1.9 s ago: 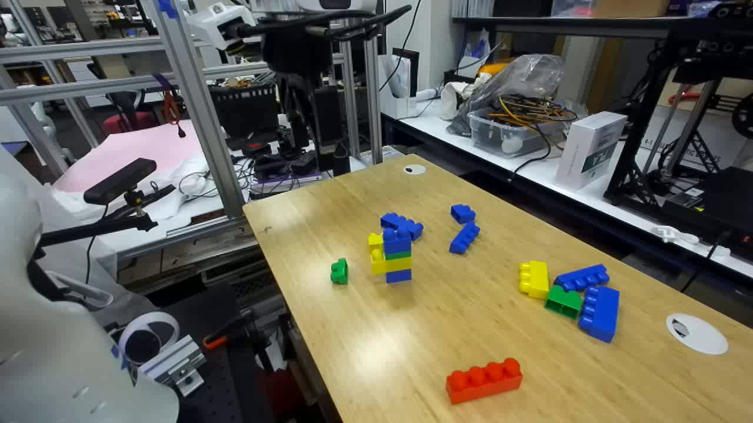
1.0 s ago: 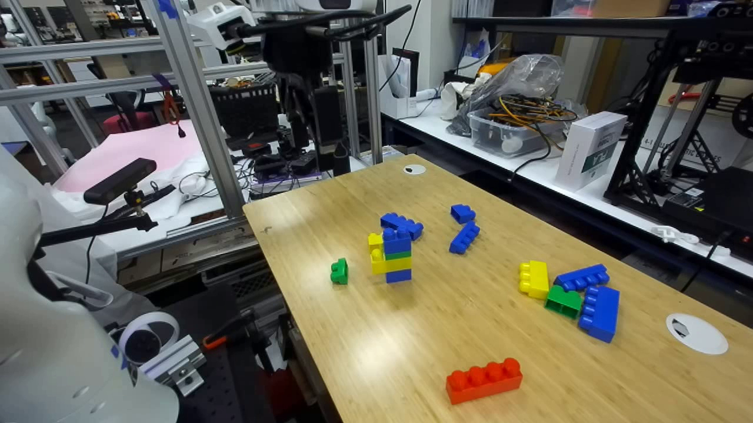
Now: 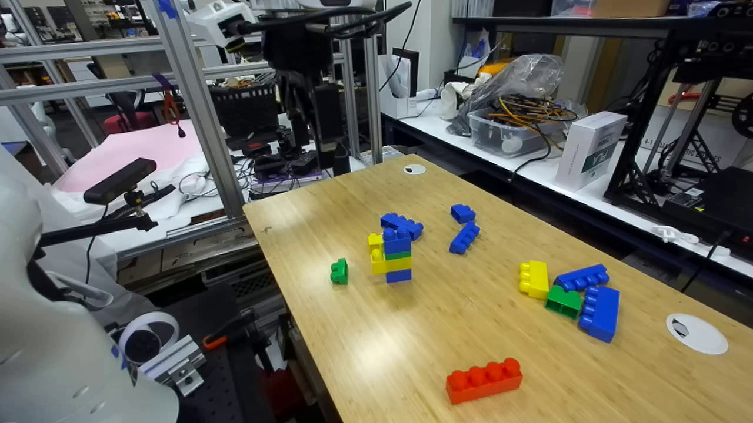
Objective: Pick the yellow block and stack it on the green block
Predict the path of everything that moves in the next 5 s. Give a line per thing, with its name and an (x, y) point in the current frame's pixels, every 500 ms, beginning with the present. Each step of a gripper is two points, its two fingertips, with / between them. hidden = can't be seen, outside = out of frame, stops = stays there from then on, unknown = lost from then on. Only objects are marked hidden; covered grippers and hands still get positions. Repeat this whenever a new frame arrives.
gripper: (330, 166)/(305, 146) (360, 147)/(335, 132) (402, 168)/(382, 152) (420, 178)/(405, 157) (420, 180)/(406, 159) (419, 183)/(405, 162) (414, 205)/(399, 184) (410, 223)/(398, 201) (402, 230)/(393, 209) (399, 231)/(391, 211) (397, 240)/(389, 219)

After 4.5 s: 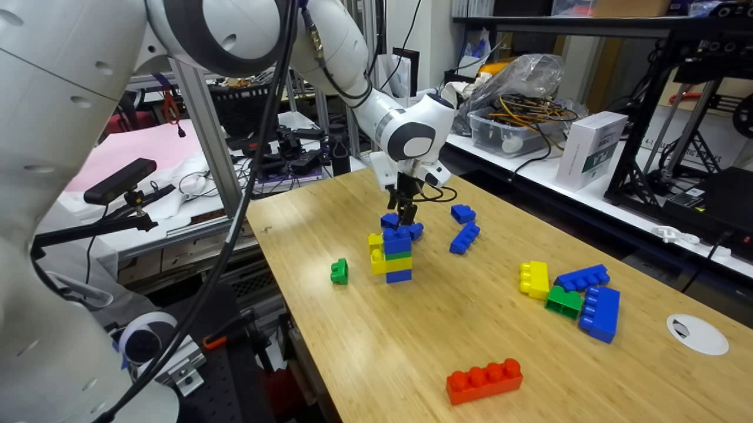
yellow block: (385, 242) (385, 242) (385, 242) (385, 242) (385, 242) (385, 242) (385, 242) (385, 242) (387, 239) (405, 219) (419, 203)
gripper: (399, 231)/(391, 210) (397, 239)/(389, 219) (396, 247)/(388, 227) (397, 248)/(388, 229) (397, 249)/(389, 232) (401, 251)/(397, 233) (402, 249)/(398, 232) (401, 247)/(399, 236) (402, 248)/(399, 236) (421, 221)/(415, 209) (438, 211)/(432, 194)

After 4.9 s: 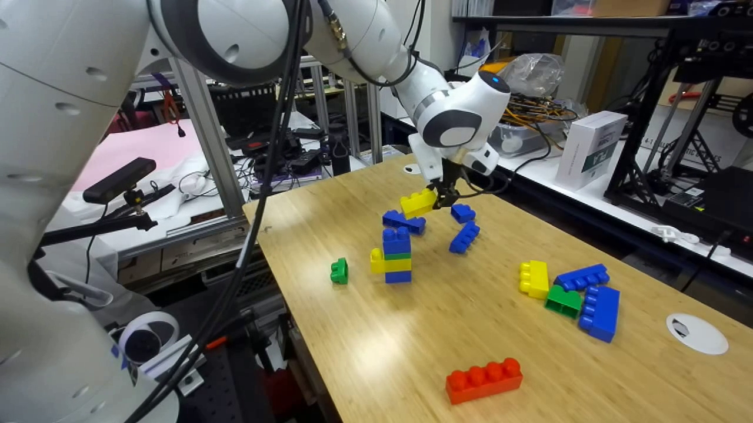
yellow block: (419, 203) hidden hidden hidden hidden hidden (397, 229) stops
gripper: (437, 209)/(430, 193) (436, 221)/(431, 200) (423, 227)/(420, 204) (411, 230)/(408, 207) (414, 233)/(408, 211) (416, 232)/(409, 210) (417, 236)/(410, 216) (417, 237)/(410, 217) (415, 238)/(409, 218) stops

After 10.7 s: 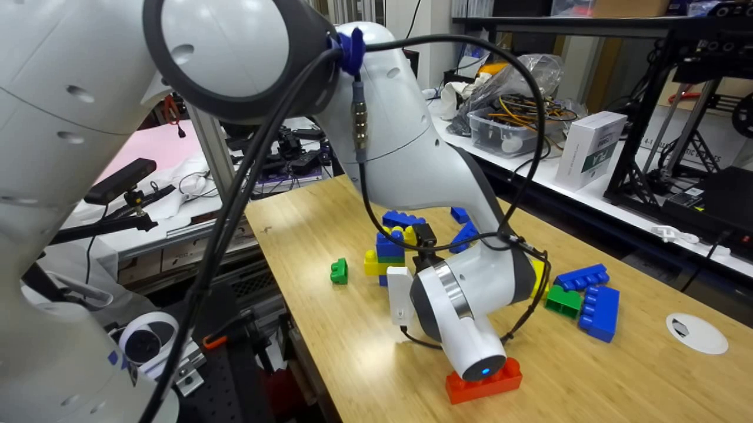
long red block: (484, 381) (486, 385) (488, 391) (489, 397) stops
gripper: (414, 259)/(413, 230) (433, 272)/(429, 240) (459, 259)/(450, 221) (466, 215)/(451, 176) (449, 177)/(429, 144) (416, 172)/(392, 149) (409, 200)/(384, 180) (404, 219)/(392, 210) (400, 220)/(400, 219) (398, 227)/(397, 227) (397, 232)/(397, 232)

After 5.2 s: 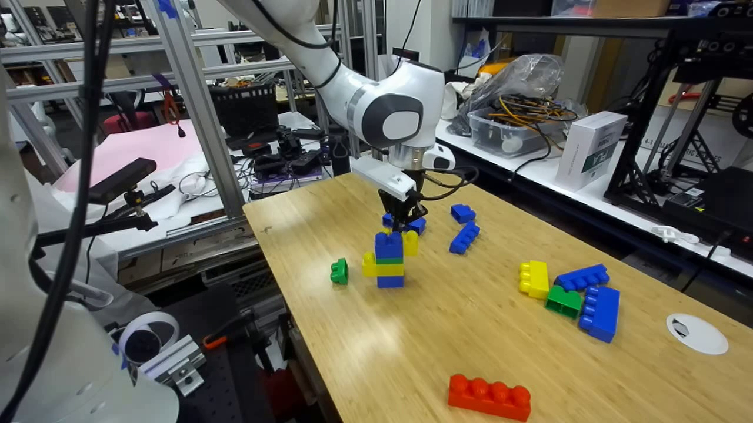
gripper: (398, 233)/(398, 233) (398, 233)/(398, 233) (389, 226)/(389, 226) (371, 220)/(371, 220) (379, 222)/(379, 222) (384, 229)/(384, 228) (383, 233)/(383, 232) (383, 232)/(383, 232) (392, 202)/(391, 202) (400, 207)/(394, 203) (404, 223)/(385, 205)

